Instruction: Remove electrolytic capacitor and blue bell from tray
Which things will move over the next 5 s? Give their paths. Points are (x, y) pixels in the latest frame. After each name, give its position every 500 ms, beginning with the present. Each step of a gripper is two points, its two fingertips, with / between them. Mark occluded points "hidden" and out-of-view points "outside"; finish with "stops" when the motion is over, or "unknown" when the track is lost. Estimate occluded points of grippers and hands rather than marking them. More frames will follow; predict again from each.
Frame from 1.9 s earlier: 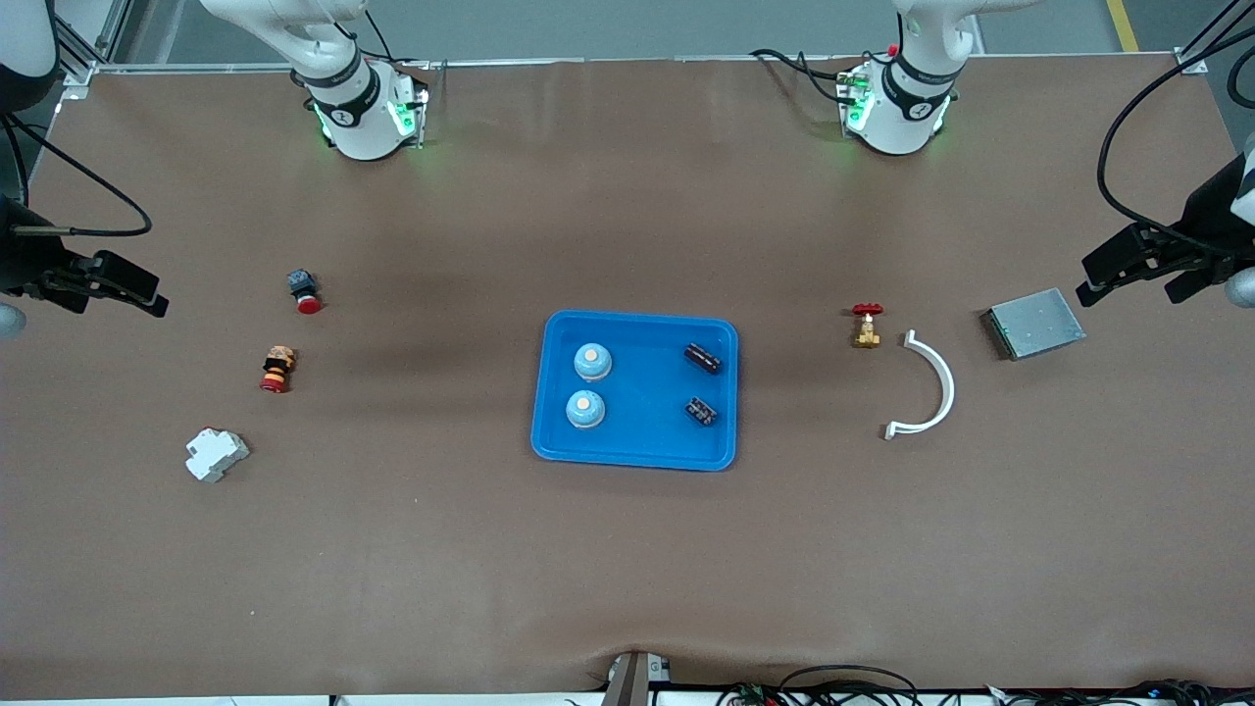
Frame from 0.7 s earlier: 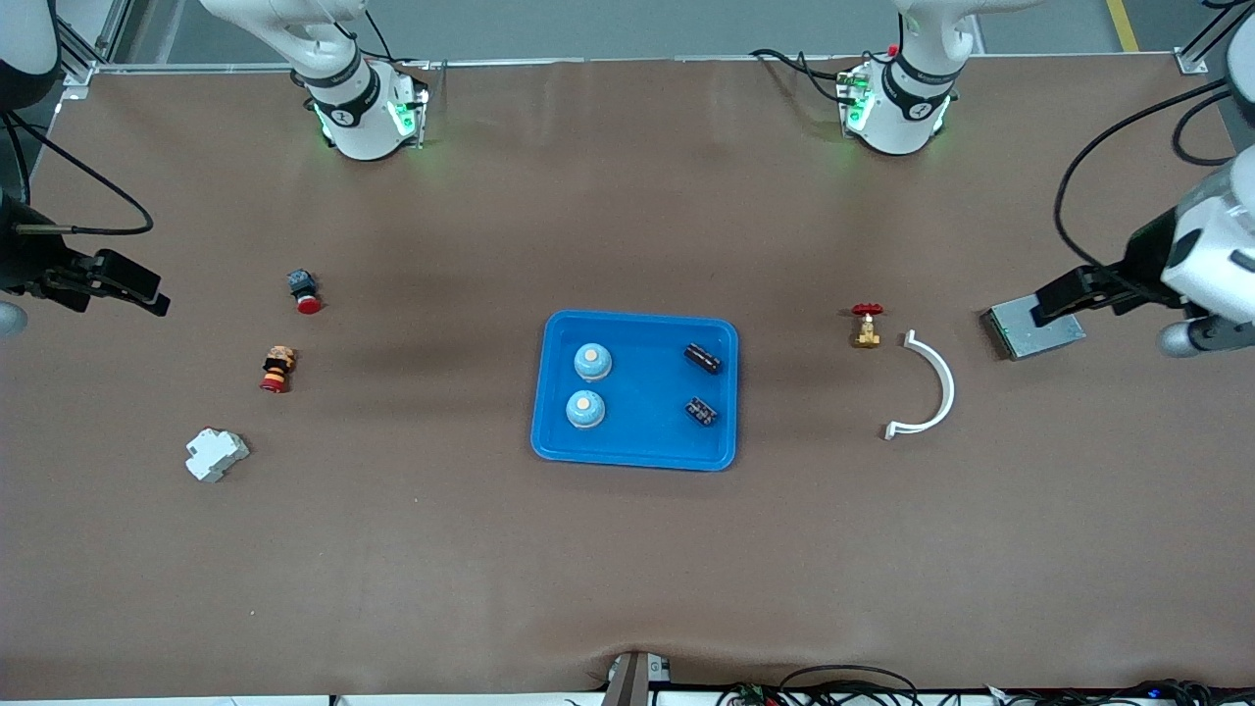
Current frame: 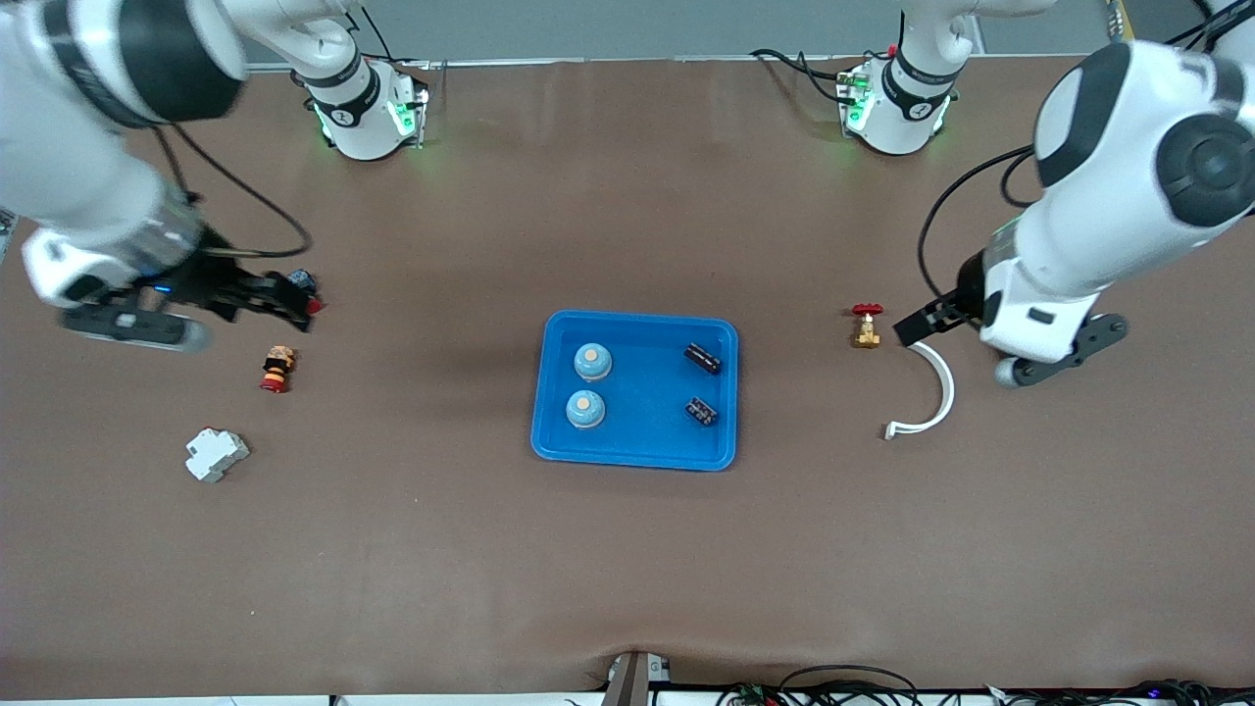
blue bell: (592, 361) (592, 361) (592, 361) (592, 361) (592, 361) (592, 361) (592, 361) (592, 361) (592, 361) (576, 362) (498, 369)
robot's left gripper: (906, 337)/(966, 307) (805, 377)/(851, 336) (745, 405)/(781, 360) (713, 432)/(745, 388) (686, 436)/(718, 395) (677, 433)/(710, 393) (685, 436)/(717, 397) (681, 435)/(712, 397) (681, 435)/(712, 397) (681, 437)/(711, 399) (688, 428)/(701, 411)
robot's right gripper: (236, 316)/(304, 325) (382, 359)/(440, 373) (483, 368)/(536, 382) (524, 357)/(576, 369) (559, 354)/(607, 367) (562, 355)/(609, 367) (562, 355)/(609, 367) (564, 357)/(610, 369) (577, 361)/(608, 369) (579, 359)/(611, 368) (479, 366)/(517, 370)

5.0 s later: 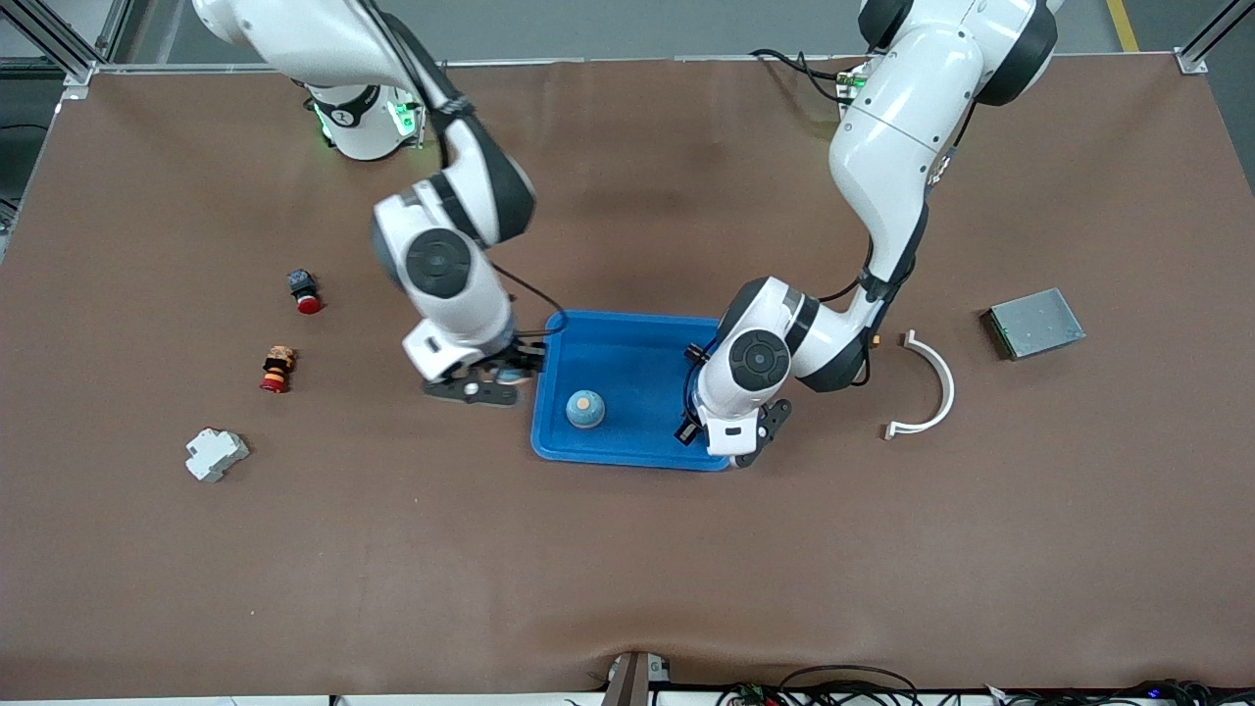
blue bell: (510, 369) (388, 373) (371, 377) (377, 379) (383, 381) (384, 383) (384, 384) hidden hidden (384, 384) (384, 384)
black electrolytic capacitor: hidden hidden (701, 423) (760, 405) (821, 390) (895, 389) (919, 380) (911, 375) (902, 379) stops
robot's left gripper: (687, 429)/(702, 410) (688, 428)/(699, 414) (695, 434)/(706, 419) (751, 409)/(765, 395) (827, 384)/(846, 374) (915, 386)/(935, 380) (916, 386)/(936, 382) (909, 383)/(928, 379) (900, 386)/(919, 383) stops
robot's right gripper: (492, 366)/(529, 370) (367, 375)/(403, 374) (353, 378)/(388, 376) (352, 382)/(385, 381) (367, 382)/(398, 380) (366, 388)/(397, 386) (356, 391)/(402, 388) (365, 398)/(414, 398) (455, 384)/(507, 394) (508, 393)/(559, 410) (518, 404)/(568, 422)

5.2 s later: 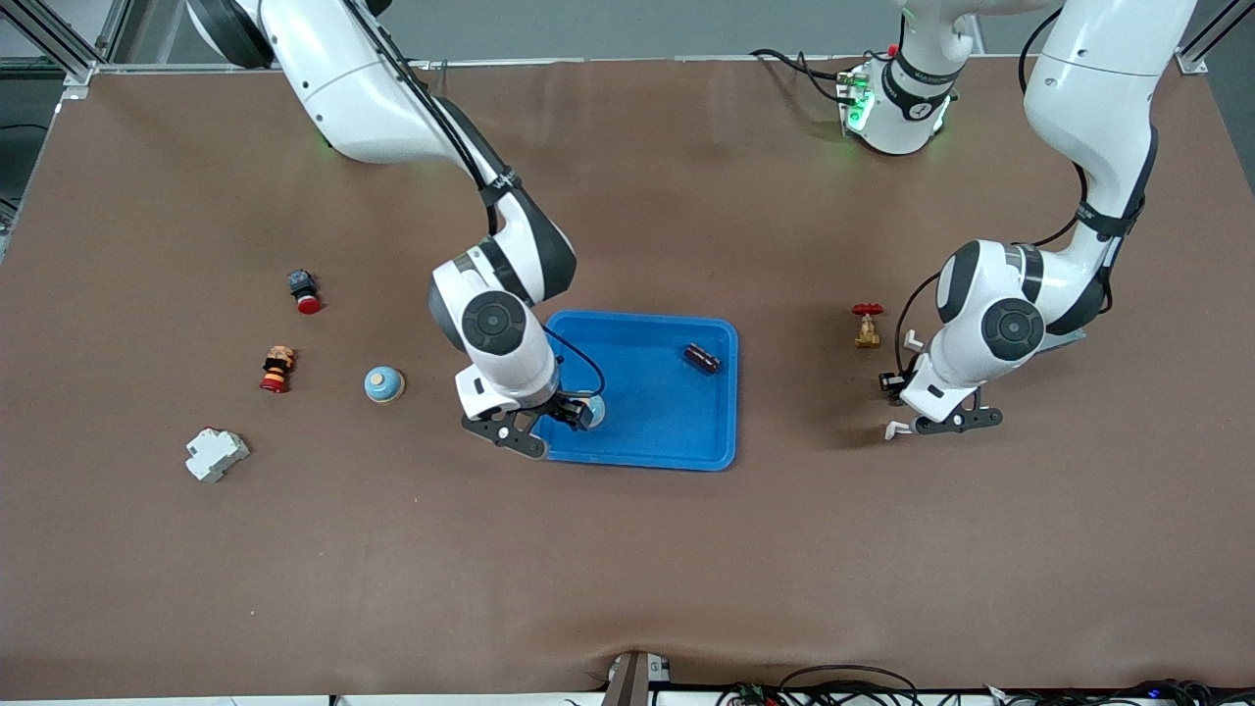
blue bell: (584, 408) (584, 408) (584, 408) (584, 408) (583, 409) (537, 424) (491, 440) (432, 457) (387, 464) (360, 469) (351, 471)
robot's left gripper: (891, 391)/(916, 388) (882, 395)/(933, 387) (885, 383)/(942, 368) (813, 373)/(864, 344) (745, 381)/(784, 340) (715, 397)/(745, 352) (695, 402)/(718, 356) stops
robot's right gripper: (525, 404)/(574, 424) (543, 405)/(589, 426) (562, 398)/(607, 420) (565, 400)/(610, 422) (573, 406)/(603, 421) (572, 398)/(604, 413) (483, 433)/(519, 443) (410, 453)/(445, 457) (370, 468)/(406, 468) (337, 473)/(373, 470) (332, 476)/(367, 472)

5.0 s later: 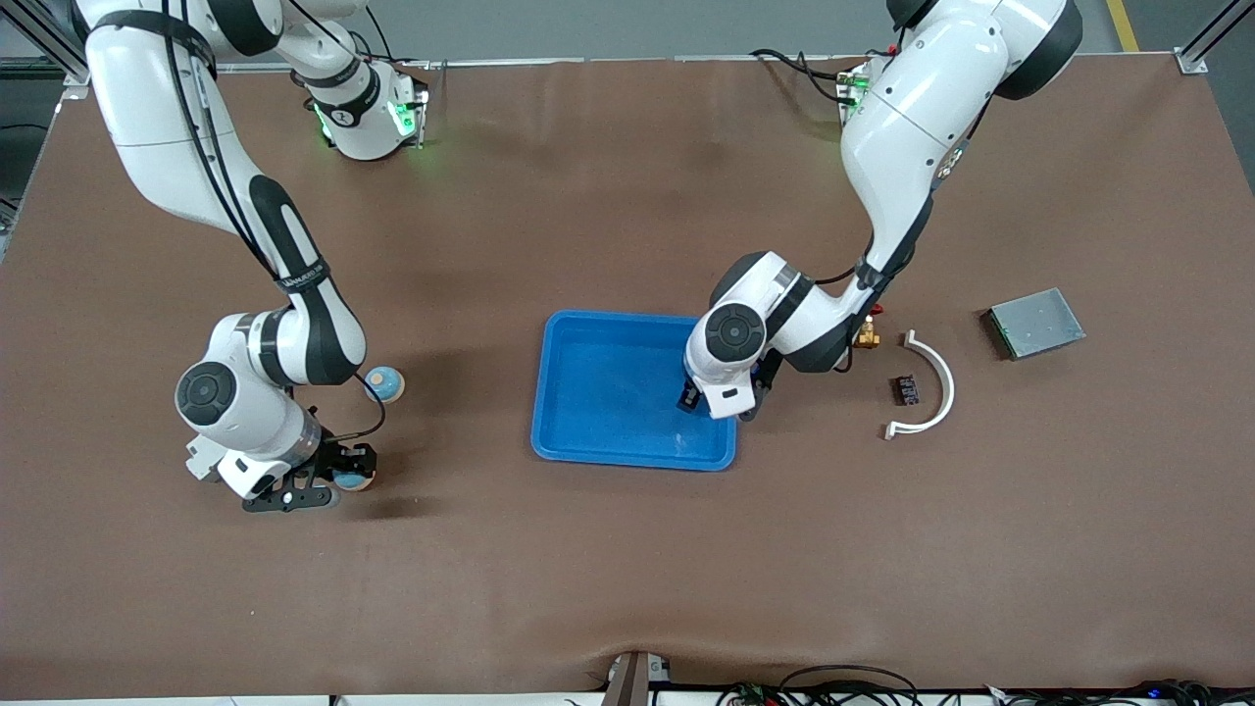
black electrolytic capacitor: hidden hidden hidden hidden (857, 371) (904, 384) (957, 398) (1010, 413) (999, 416) (993, 414) (988, 414)
robot's left gripper: (688, 396)/(708, 355) (692, 387)/(699, 372) (695, 391)/(703, 375) (736, 381)/(748, 366) (841, 380)/(859, 368) (976, 379)/(997, 373) (1034, 401)/(1055, 398) (1005, 423)/(1025, 421) (990, 425)/(1009, 422) (984, 421)/(1002, 419) (980, 419)/(998, 417)
robot's right gripper: (332, 476)/(367, 472) (336, 474)/(370, 470) (338, 472)/(372, 469) (340, 472)/(374, 468) (343, 472)/(376, 468) (328, 470)/(376, 466) (293, 456)/(350, 449) (230, 453)/(292, 448) (147, 430)/(214, 430) (113, 400)/(183, 401) (96, 357)/(168, 357)

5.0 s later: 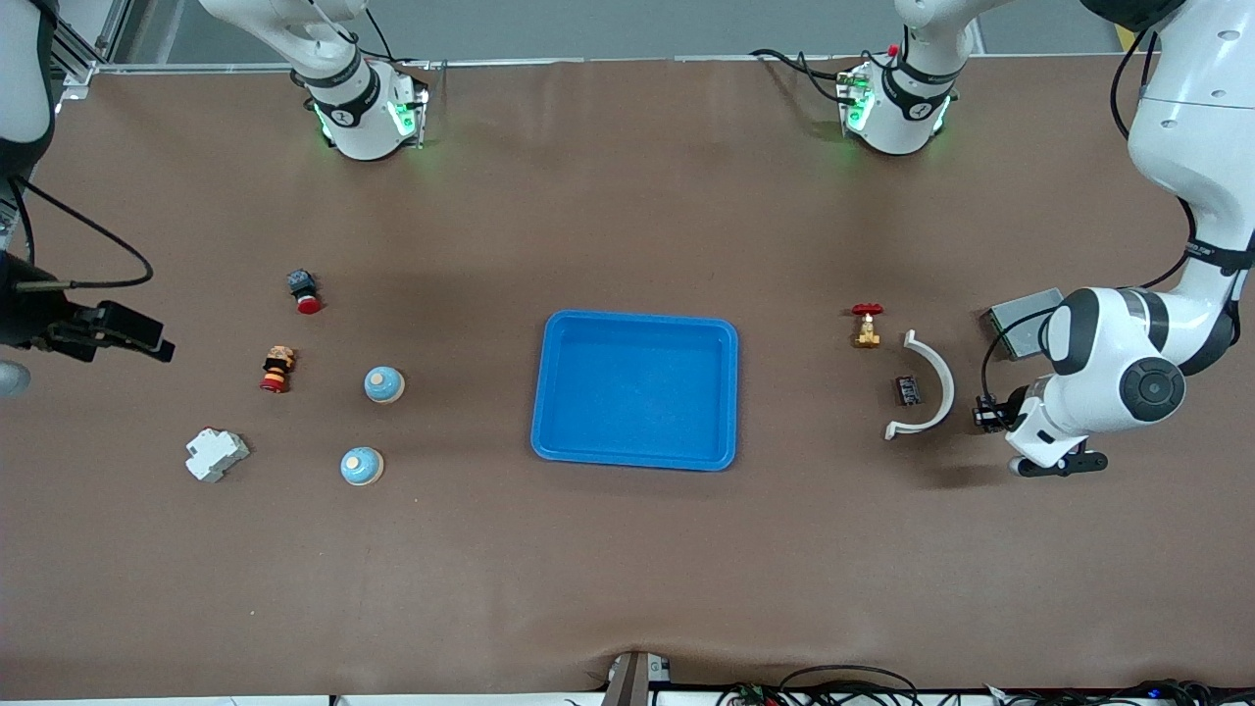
robot's left gripper: (980, 419)/(998, 417) (978, 418)/(996, 416) (971, 420)/(1015, 415) (1022, 411)/(1076, 403) (1091, 361)/(1150, 356) (1156, 298)/(1223, 292) (1171, 289)/(1242, 283) (1130, 290)/(1210, 292) (1069, 297)/(1149, 295) (1052, 286)/(1128, 284) (1061, 258)/(1139, 260)
robot's right gripper: (97, 355)/(169, 355) (106, 326)/(179, 323) (85, 302)/(165, 301) stops

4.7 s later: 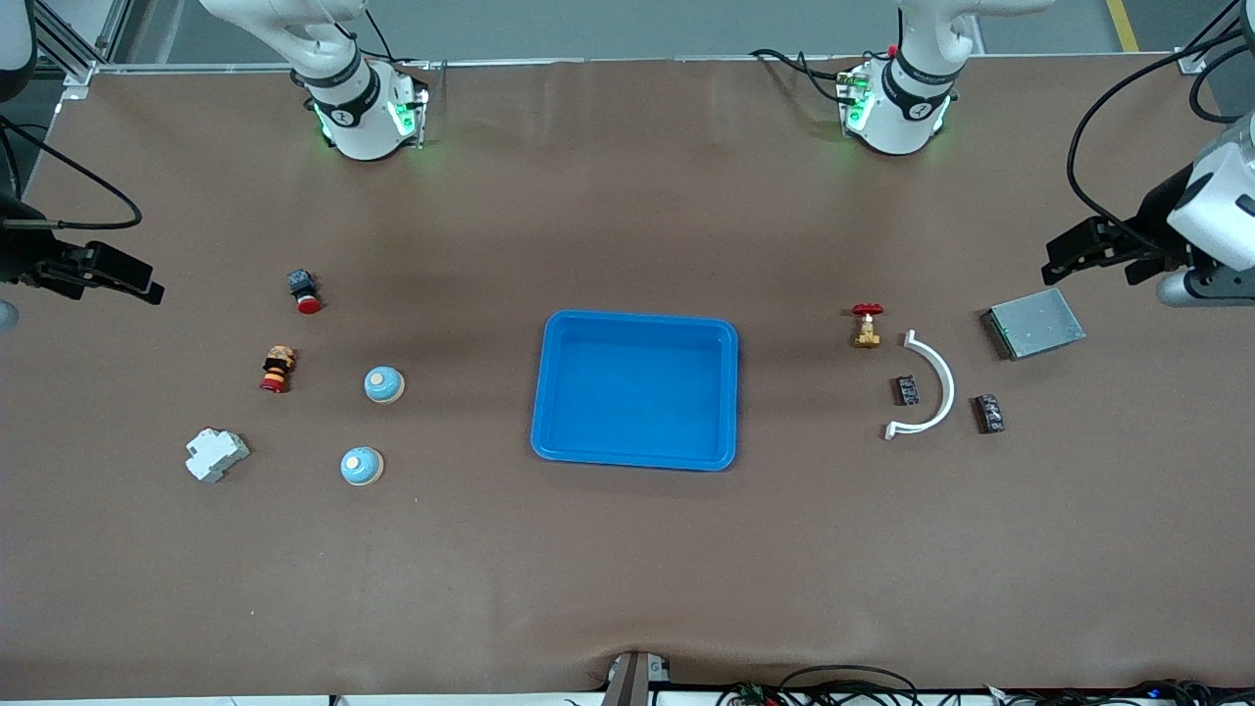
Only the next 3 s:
robot's left gripper: (1047, 278)/(1123, 278) (1068, 251)/(1147, 254) (1058, 250)/(1136, 253) (1048, 250)/(1125, 252) stops

